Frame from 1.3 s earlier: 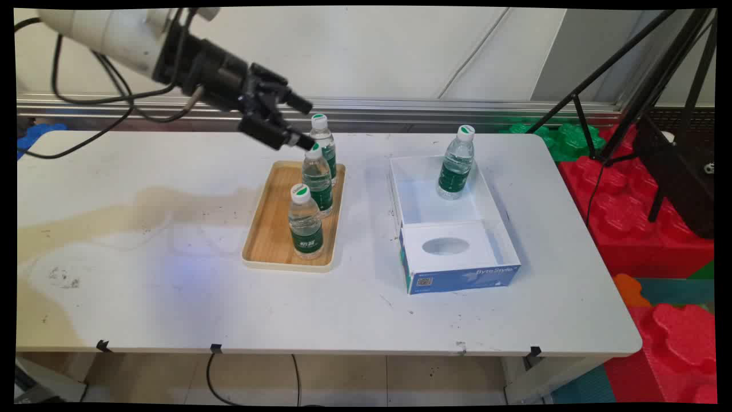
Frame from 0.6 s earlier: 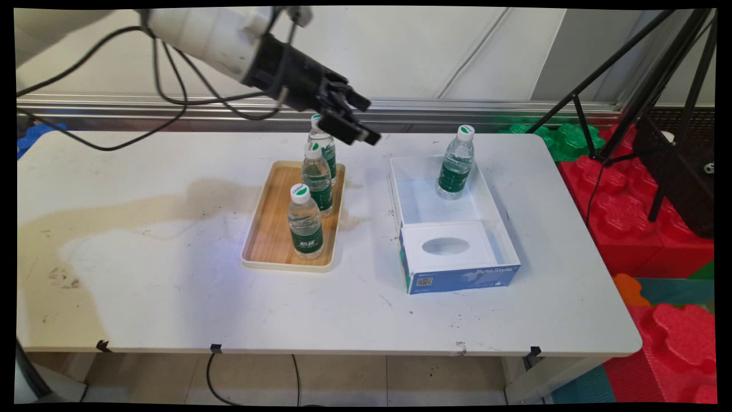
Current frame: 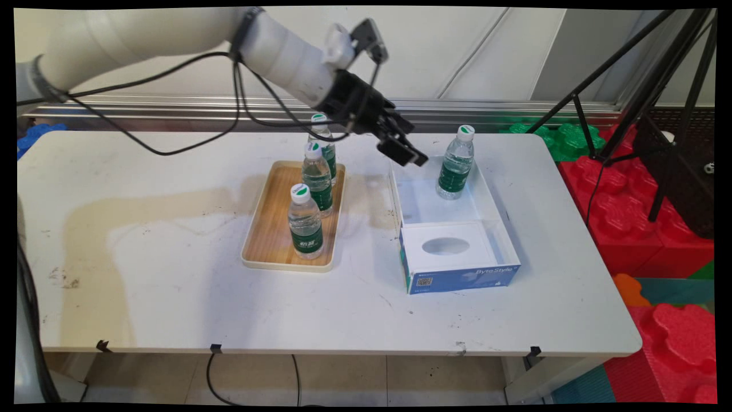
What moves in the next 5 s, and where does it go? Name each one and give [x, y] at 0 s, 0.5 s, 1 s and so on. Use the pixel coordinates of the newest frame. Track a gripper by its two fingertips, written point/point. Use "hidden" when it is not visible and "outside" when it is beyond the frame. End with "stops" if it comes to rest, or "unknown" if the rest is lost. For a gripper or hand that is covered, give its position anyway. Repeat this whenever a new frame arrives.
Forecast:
water bottle with green label: [456, 165] [456, 165] [456, 165] [457, 165] [459, 165] [461, 161] [461, 152] [453, 135] [434, 112] [406, 87] [368, 70]
robot gripper: [427, 160]/[413, 128] [446, 168]/[435, 138] [459, 172]/[450, 144] [469, 172]/[461, 148] [474, 167]/[468, 150] [477, 163]/[470, 146] [478, 154]/[471, 137] [469, 138]/[462, 120] [451, 116]/[444, 97] [422, 90]/[415, 70] [383, 72]/[377, 52]

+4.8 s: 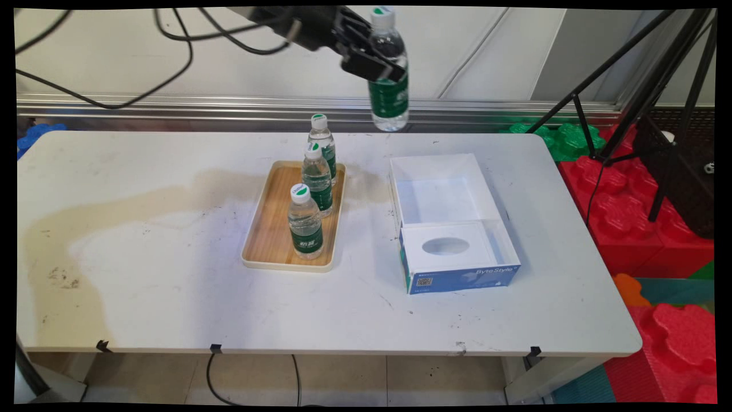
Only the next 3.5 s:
water bottle with green label: [388, 72] [337, 68] [276, 93] [245, 128] [240, 165] [248, 191] [261, 205] [266, 211]
robot gripper: [404, 74]/[397, 54] [351, 72]/[347, 52] [286, 98]/[285, 78] [255, 135]/[255, 115] [248, 172]/[249, 152] [256, 197]/[257, 178] [269, 211]/[269, 192] [267, 218]/[268, 184]

